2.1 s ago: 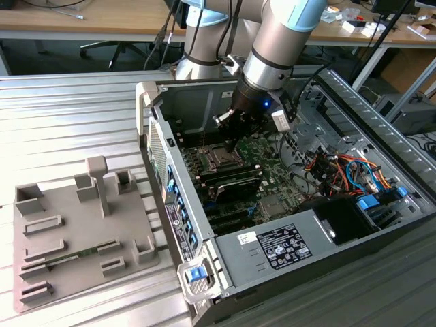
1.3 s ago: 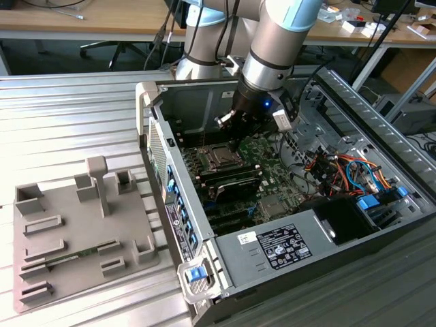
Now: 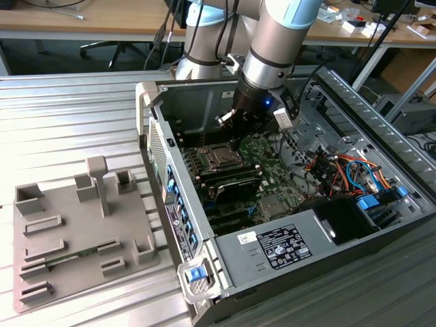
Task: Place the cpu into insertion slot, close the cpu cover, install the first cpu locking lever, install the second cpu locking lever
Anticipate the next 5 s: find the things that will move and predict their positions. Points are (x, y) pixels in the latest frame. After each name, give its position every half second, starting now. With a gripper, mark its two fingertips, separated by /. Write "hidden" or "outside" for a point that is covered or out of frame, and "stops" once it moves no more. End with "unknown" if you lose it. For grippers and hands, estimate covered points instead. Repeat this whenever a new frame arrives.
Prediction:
gripper: (236, 144)/(236, 144) (236, 143)/(236, 143) (236, 142)/(236, 142) (236, 142)/(236, 142) (235, 141)/(235, 141) (235, 140)/(234, 141) (234, 139)/(234, 139) (231, 139)/(231, 139) (226, 140)/(226, 140) (220, 141)/(220, 141) (215, 142)/(215, 142)

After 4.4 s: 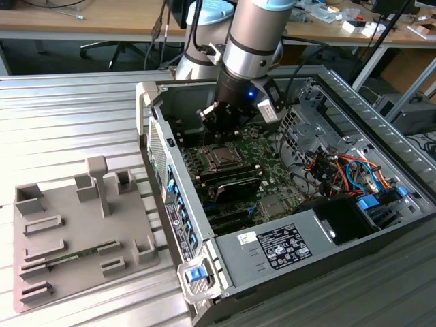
gripper: (222, 141)/(221, 141) (216, 142)/(216, 142) (212, 141)/(212, 141) (207, 136)/(206, 136) (202, 130)/(202, 131) stops

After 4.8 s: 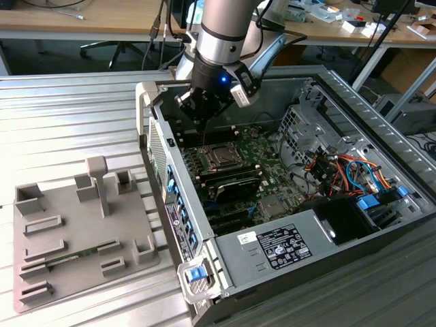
metal cpu locking lever: (204, 135) (204, 135) (205, 135) (205, 135) (206, 135) (206, 135) (208, 135) (211, 137) (214, 138) stops

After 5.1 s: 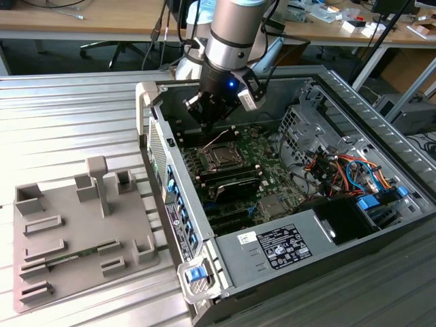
gripper: (208, 130)/(208, 130) (208, 131)/(208, 131) (210, 132)/(209, 132) (211, 134)/(211, 134) (212, 135)/(212, 135) (212, 136)/(212, 136) (214, 137)/(214, 137) (216, 138)/(215, 138) (217, 138)/(217, 138) stops

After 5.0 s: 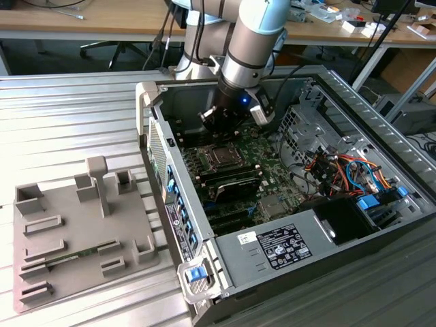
gripper: (219, 139)/(219, 139) (221, 139)/(220, 139) (222, 140)/(222, 140) (223, 140)/(223, 140) (225, 139)/(224, 140) (226, 139)/(226, 139) (228, 139)/(228, 140) (227, 138)/(227, 138) (227, 135)/(227, 135) (229, 137)/(229, 137) (232, 141)/(232, 141)

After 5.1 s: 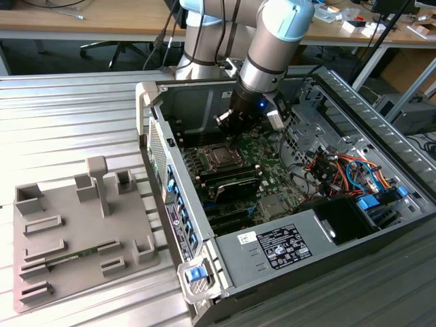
gripper: (232, 141)/(232, 141) (233, 143)/(233, 143) (235, 145)/(235, 145) (237, 146)/(237, 146) (238, 144)/(238, 144) (240, 143)/(240, 143) stops

